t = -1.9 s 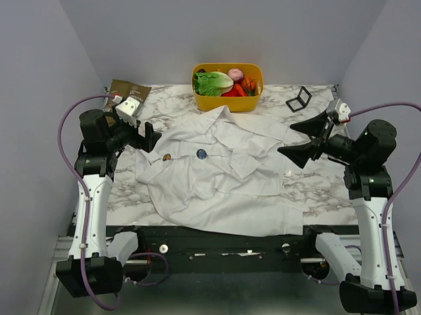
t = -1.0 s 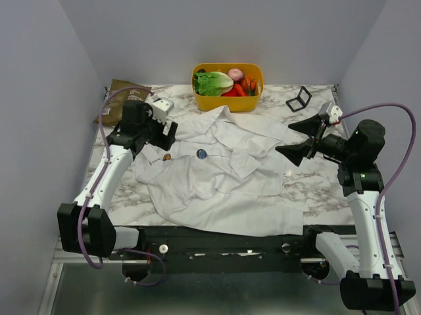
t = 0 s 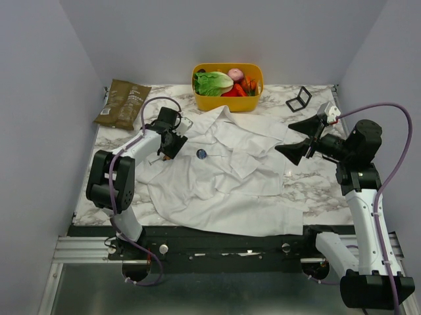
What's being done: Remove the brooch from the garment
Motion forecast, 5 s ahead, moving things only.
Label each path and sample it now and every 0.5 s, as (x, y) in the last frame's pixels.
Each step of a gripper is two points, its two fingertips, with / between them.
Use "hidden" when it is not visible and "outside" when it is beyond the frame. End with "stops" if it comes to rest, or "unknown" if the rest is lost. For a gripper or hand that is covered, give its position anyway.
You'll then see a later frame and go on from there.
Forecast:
white shirt: (220, 173) (220, 173) (218, 173) (218, 173) (228, 175) (234, 176) (235, 178) stops
round orange-brown brooch: (167, 157) (167, 157) hidden hidden hidden hidden (205, 152) (208, 157) (207, 158) stops
round blue brooch: (201, 154) (201, 154) (199, 155) (198, 155) (203, 155) (214, 160) (218, 164) (220, 168) stops
robot's left gripper: (162, 148)/(173, 155) (165, 153)/(172, 159) (165, 156)/(166, 157) (168, 154)/(168, 154) (188, 145)/(188, 145) (197, 149)/(197, 149) (204, 153)/(204, 153) (207, 157)/(207, 157) (208, 159)/(208, 159) (205, 154)/(208, 164) (202, 153)/(205, 161)
robot's right gripper: (276, 145)/(288, 126) (276, 145)/(288, 126) (277, 144)/(289, 125) (276, 146)/(287, 126) (256, 156)/(261, 133) (232, 145)/(236, 127) (215, 155)/(218, 139) (210, 158)/(211, 144) (206, 161)/(206, 159) stops

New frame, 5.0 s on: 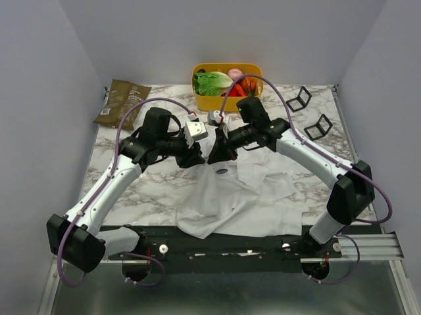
round orange-brown brooch: (207, 159) (208, 159) (208, 157) (208, 156) (208, 153) (208, 153) (207, 154) (206, 154) (203, 152) (200, 149) (192, 152)
round blue brooch: (222, 171) (222, 171) (221, 171) (219, 172) (220, 170) (217, 173) (215, 174) (215, 174) (217, 171) (219, 169) (213, 171)
robot's left gripper: (202, 153)/(205, 161) (204, 157)/(205, 159) (206, 159)/(206, 159) (204, 158)/(204, 158) (204, 155)/(204, 155) (204, 154)/(204, 154) (202, 155)/(202, 155) (201, 155)/(201, 155) (200, 153)/(200, 153) (198, 151)/(198, 151) (188, 154)/(188, 154)
robot's right gripper: (207, 161)/(207, 161) (208, 161)/(208, 161) (209, 163)/(208, 159) (216, 166)/(214, 149) (215, 162)/(214, 155) (209, 164)/(209, 164) (206, 169)/(206, 169) (207, 167)/(207, 167) (211, 158)/(211, 158) (212, 152)/(212, 152) (213, 158)/(217, 144)

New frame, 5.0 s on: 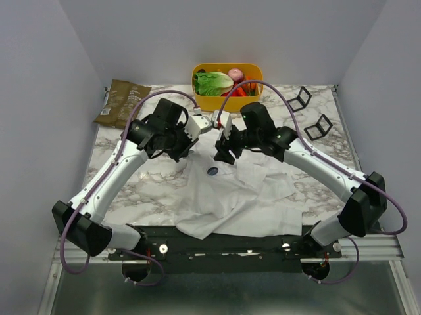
round orange-brown brooch: (191, 152) (193, 160) (198, 164) (204, 167) (210, 170) (213, 167) (213, 167) (213, 167) (213, 167) (215, 165) (218, 164)
round blue brooch: (212, 171) (212, 175) (214, 177) (217, 179) (221, 181) (223, 181) (224, 182) (223, 183) (222, 184) (226, 182) (228, 182)
robot's left gripper: (188, 155)/(188, 155) (187, 164)/(187, 164) (195, 165)/(195, 165) (201, 169)/(201, 169) (206, 172)/(206, 172) (209, 168)/(209, 168) (209, 168)/(209, 168) (210, 168)/(210, 168) (209, 168)/(209, 168) (200, 155)/(207, 175) (200, 152)/(207, 175)
robot's right gripper: (213, 159)/(217, 145) (211, 168)/(215, 155) (217, 166)/(217, 148) (215, 176)/(210, 161) (221, 171)/(214, 157) (220, 173)/(214, 160) (217, 170)/(212, 159) (212, 167)/(211, 163) (211, 167)/(211, 167) (216, 166)/(216, 166) (222, 163)/(222, 163)

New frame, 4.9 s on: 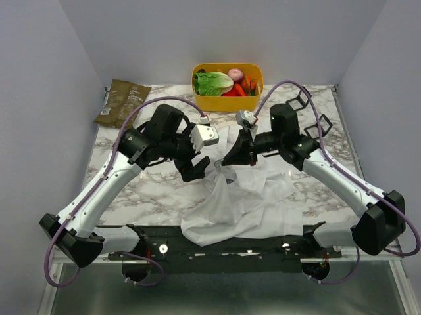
round orange-brown brooch: (218, 163) (218, 164) (218, 163) (218, 161) (220, 161) (221, 163) (222, 163) (222, 163) (222, 162) (221, 150) (217, 145)
round blue brooch: (228, 181) (228, 183) (228, 182) (228, 181) (228, 182) (229, 183) (229, 183) (229, 183) (229, 183) (229, 176) (227, 172)
robot's left gripper: (197, 153)/(205, 176) (207, 151)/(212, 175) (211, 150)/(215, 171) (216, 156)/(218, 165) (214, 147)/(216, 163) (217, 147)/(220, 165) (216, 142)/(221, 165) (217, 145)/(221, 166) (221, 164)/(221, 164) (217, 153)/(217, 153) (212, 146)/(212, 146)
robot's right gripper: (221, 163)/(221, 163) (220, 163)/(220, 163) (219, 164)/(219, 164) (220, 160)/(220, 160) (221, 162)/(221, 162) (222, 164)/(222, 164) (223, 165)/(223, 165) (223, 165)/(223, 165) (223, 163)/(223, 163) (226, 166)/(225, 151) (219, 157)/(223, 141)

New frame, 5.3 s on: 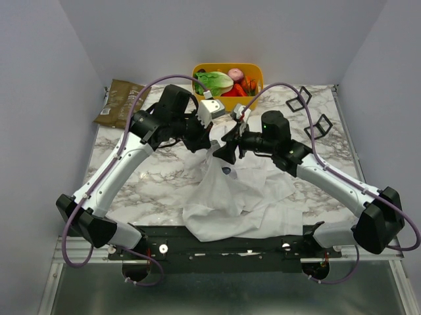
round orange-brown brooch: (214, 143) (213, 142) (213, 140) (214, 141) (211, 149) (205, 161) (203, 167) (204, 167) (206, 167) (208, 167) (210, 166)
round blue brooch: (226, 171) (227, 169) (229, 166) (232, 163) (230, 166) (227, 171) (225, 174) (225, 175) (225, 177) stops
robot's left gripper: (210, 146)/(210, 146) (210, 146)/(210, 146) (209, 142)/(209, 142) (210, 144)/(210, 144) (207, 153)/(207, 153) (204, 162)/(204, 162) (204, 163)/(204, 163) (203, 164)/(203, 164) (204, 169)/(204, 169) stops
robot's right gripper: (213, 154)/(220, 140) (210, 151)/(212, 148) (214, 144)/(214, 144) (218, 142)/(218, 142) (217, 150)/(224, 141) (215, 156)/(220, 143) (211, 165)/(214, 151) (207, 164)/(209, 152) (206, 171)/(206, 157) stops

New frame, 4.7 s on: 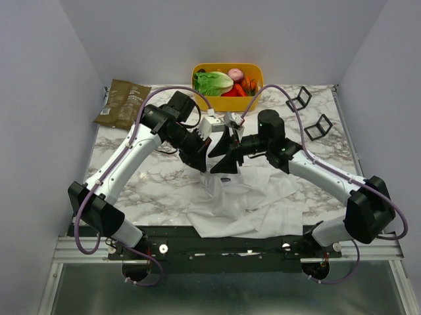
round orange-brown brooch: (208, 167) (210, 166) (212, 164) (212, 164) (211, 163) (210, 162) (210, 162) (210, 161) (210, 160) stops
robot's left gripper: (206, 170)/(206, 170) (208, 168)/(208, 168) (208, 166)/(208, 166) (208, 166)/(208, 166) (208, 165)/(208, 165) (208, 164)/(208, 164) (208, 164)/(208, 164) (209, 164)/(209, 164) (209, 163)/(209, 163) (208, 162)/(208, 162) (206, 160)/(206, 160)
robot's right gripper: (210, 171)/(207, 158) (209, 173)/(207, 162) (214, 169)/(212, 157) (212, 167)/(210, 157) (209, 167)/(208, 160) (207, 166)/(207, 162) (207, 167)/(207, 160) (211, 164)/(210, 156) (212, 162)/(211, 154) (211, 159)/(210, 155) (207, 159)/(207, 156)

